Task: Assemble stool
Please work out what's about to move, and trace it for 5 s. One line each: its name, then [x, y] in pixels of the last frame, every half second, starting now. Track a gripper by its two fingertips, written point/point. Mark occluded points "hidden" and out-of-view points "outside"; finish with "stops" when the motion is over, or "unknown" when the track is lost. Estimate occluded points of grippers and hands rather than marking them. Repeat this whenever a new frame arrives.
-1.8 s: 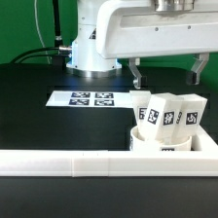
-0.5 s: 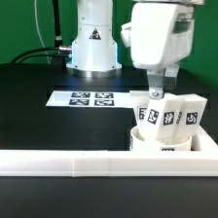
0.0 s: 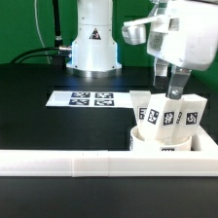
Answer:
white tagged stool leg: [159, 119] [159, 119] [160, 119] [161, 120] [162, 120] [162, 120] [164, 121] [165, 121] [168, 122] [174, 124] [180, 125]
white tagged stool leg: [187, 119] [187, 119] [187, 119] [187, 119] [188, 119] [189, 118] [190, 118] [189, 116] [185, 115] [178, 115] [171, 114]
white tagged stool leg: [144, 114] [144, 114] [144, 114] [145, 114] [146, 114] [147, 113] [147, 114] [146, 114] [146, 117] [147, 120] [149, 124]
round white stool seat: [161, 142] [161, 142] [161, 142] [161, 142] [162, 142] [163, 142] [164, 142] [165, 141] [165, 142] [166, 143] [167, 144]
gripper: [173, 97]/[160, 88] [177, 101]/[154, 91] [174, 108]/[155, 98] [168, 106]/[158, 100] [161, 105]/[162, 100] [159, 104]/[171, 102] [157, 103]/[176, 103] [156, 103]/[179, 105] [160, 103]/[182, 106] [174, 106]/[192, 110] [183, 105]/[195, 110]

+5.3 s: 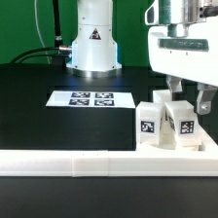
gripper: [183, 106]/[196, 110] [184, 79]/[216, 83] [177, 84]/outside [175, 87]/outside [178, 96]/[208, 89] [175, 98]/[193, 90] [187, 109]/[184, 98] [186, 117]/[179, 105] [182, 114]/[182, 108] [179, 112]/[193, 109] [178, 111]/[197, 110]

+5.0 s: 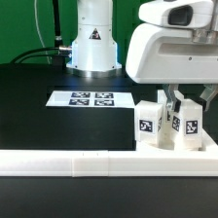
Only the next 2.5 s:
white tagged stool leg: [187, 126] [189, 126] [192, 126] [195, 126] [197, 126] [191, 125]
white tagged stool leg: [169, 114] [168, 114] [167, 114] [165, 112] [163, 110] [158, 111]
white tagged stool leg: [149, 125] [150, 126] [151, 126] [155, 125] [162, 124] [155, 124]
round white stool seat: [167, 144] [167, 144] [167, 144] [167, 143] [166, 141] [162, 142]
gripper: [178, 111]/[197, 110] [182, 109]/[204, 112] [188, 107]/[209, 113] [194, 106]/[209, 113] [206, 108]/[209, 114] [207, 108]/[211, 116]

